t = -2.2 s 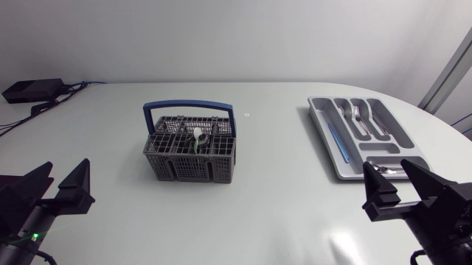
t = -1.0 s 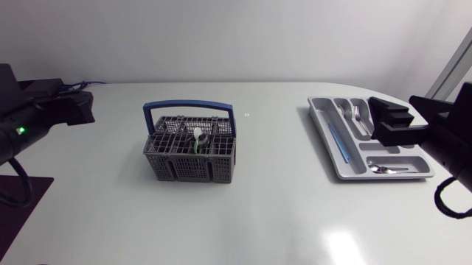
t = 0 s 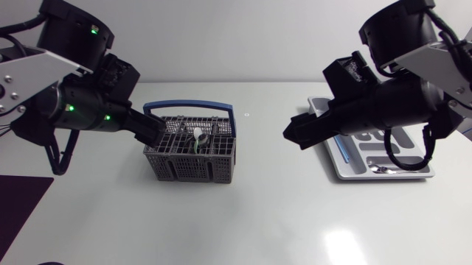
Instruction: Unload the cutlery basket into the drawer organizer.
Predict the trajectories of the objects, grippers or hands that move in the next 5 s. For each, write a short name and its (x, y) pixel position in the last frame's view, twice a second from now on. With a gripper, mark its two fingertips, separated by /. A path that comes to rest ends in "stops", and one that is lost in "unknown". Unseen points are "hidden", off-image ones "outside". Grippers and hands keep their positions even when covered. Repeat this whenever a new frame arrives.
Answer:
metal teaspoon: (191, 146) (191, 146) hidden hidden hidden hidden (186, 126) (178, 109) (207, 127) (222, 133) (237, 139)
robot's left gripper: (128, 116)/(162, 134) (158, 129)/(185, 150) (173, 134)/(190, 148) (181, 140)/(189, 147) (188, 143)/(189, 144) (185, 137)/(186, 138) (179, 113)/(180, 113) (162, 84)/(163, 85) (194, 111)/(195, 111) (215, 129)/(216, 129) (225, 133)/(225, 133)
robot's right gripper: (282, 137)/(314, 126) (263, 153)/(293, 138) (260, 157)/(289, 142) (257, 160)/(286, 144) (257, 165)/(286, 149) (258, 171)/(286, 154) (256, 174)/(284, 156) (253, 165)/(280, 142) (243, 162)/(271, 134) (227, 157)/(248, 135) (227, 147)/(236, 136)

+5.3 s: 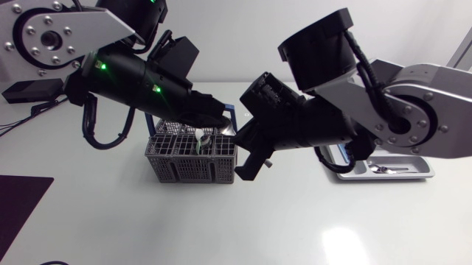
metal teaspoon: (246, 143) (281, 155) (316, 166) (357, 173) (376, 171) (395, 169) (393, 168) stops
robot's left gripper: (224, 131)/(225, 131) (211, 87)/(212, 87) (191, 97)/(191, 98) (187, 123)/(188, 123) (175, 122)/(204, 138) (178, 122)/(206, 140) (190, 131)/(214, 150) (193, 133)/(209, 148) (198, 138)/(209, 150) (204, 144)/(211, 151) (209, 147)/(211, 149)
robot's right gripper: (232, 142)/(233, 141) (244, 161)/(244, 161) (302, 172)/(302, 172) (349, 179)/(349, 179) (389, 167)/(389, 167) (393, 170)/(393, 160) (370, 155)/(373, 131) (327, 152)/(332, 124) (300, 161)/(305, 130) (293, 172)/(298, 140) (286, 179)/(291, 147)

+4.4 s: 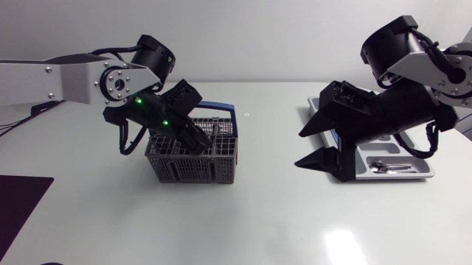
metal teaspoon: hidden hidden hidden (206, 146) (205, 141) (206, 135) (197, 106) (219, 144) (240, 173) (244, 177) (250, 184)
robot's left gripper: (203, 142)/(211, 151) (208, 146)/(210, 149) (210, 148)/(211, 148) (210, 142)/(210, 142) (206, 135)/(206, 136) (204, 124)/(204, 124) (188, 97)/(189, 97) (217, 145)/(218, 145) (234, 171)/(234, 171) (239, 177)/(239, 177) (226, 135)/(239, 158)
robot's right gripper: (295, 169)/(300, 137) (286, 178)/(291, 146) (286, 182)/(291, 150) (287, 187)/(291, 154) (286, 190)/(290, 156) (285, 192)/(289, 158) (282, 186)/(288, 151) (268, 191)/(272, 152) (246, 199)/(247, 174) (238, 189)/(238, 183) (239, 194)/(239, 194)

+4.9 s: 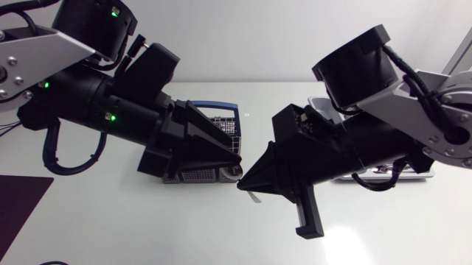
metal teaspoon: (244, 184) (272, 184) (308, 168) (353, 162) (382, 159) (393, 164) (392, 169) hidden hidden hidden (392, 169)
robot's left gripper: (231, 149)/(239, 172) (195, 114)/(219, 126) (182, 126)/(208, 133) (186, 131)/(212, 139) (190, 131)/(216, 139) (193, 131)/(218, 139) (194, 132)/(219, 139) (194, 130)/(219, 137) (192, 134)/(216, 139) (193, 138)/(217, 143) (193, 129)/(217, 134)
robot's right gripper: (237, 190)/(237, 190) (270, 194)/(270, 194) (305, 177)/(305, 177) (346, 169)/(346, 169) (382, 160)/(382, 160) (390, 166)/(390, 166) (392, 172)/(393, 159) (374, 166)/(380, 142) (362, 173)/(367, 146) (361, 174)/(366, 146) (359, 177)/(364, 148)

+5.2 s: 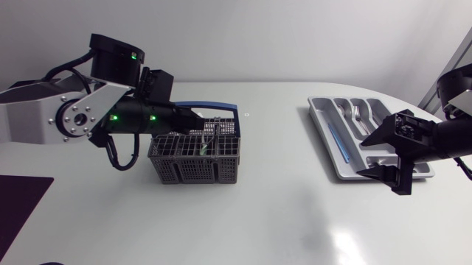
white plastic spoon: (201, 130) (194, 108) (219, 140) (244, 172) (255, 181) (255, 188) (263, 193) (336, 168) (391, 156) (406, 157) (401, 169)
robot's left gripper: (191, 124)/(216, 129) (180, 103)/(206, 107) (198, 120)/(220, 130) (233, 162)/(251, 185) (244, 167)/(262, 193) (245, 169)/(263, 197) (217, 120)/(238, 132) (182, 115)/(211, 131) (183, 126)/(211, 143) (187, 133)/(215, 151) (189, 141)/(215, 161)
robot's right gripper: (356, 177)/(360, 147) (346, 175)/(351, 143) (316, 179)/(321, 144) (276, 200)/(274, 165) (255, 202)/(252, 185) (251, 194)/(251, 192) (260, 199)/(260, 199) (331, 174)/(331, 173) (393, 156)/(393, 156) (402, 163)/(403, 161) (394, 169)/(402, 148)

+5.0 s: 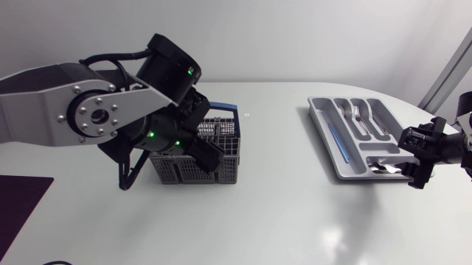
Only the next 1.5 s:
robot's right gripper: (394, 169)/(402, 148) (360, 166)/(373, 140) (338, 170)/(351, 142) (334, 169)/(347, 141)

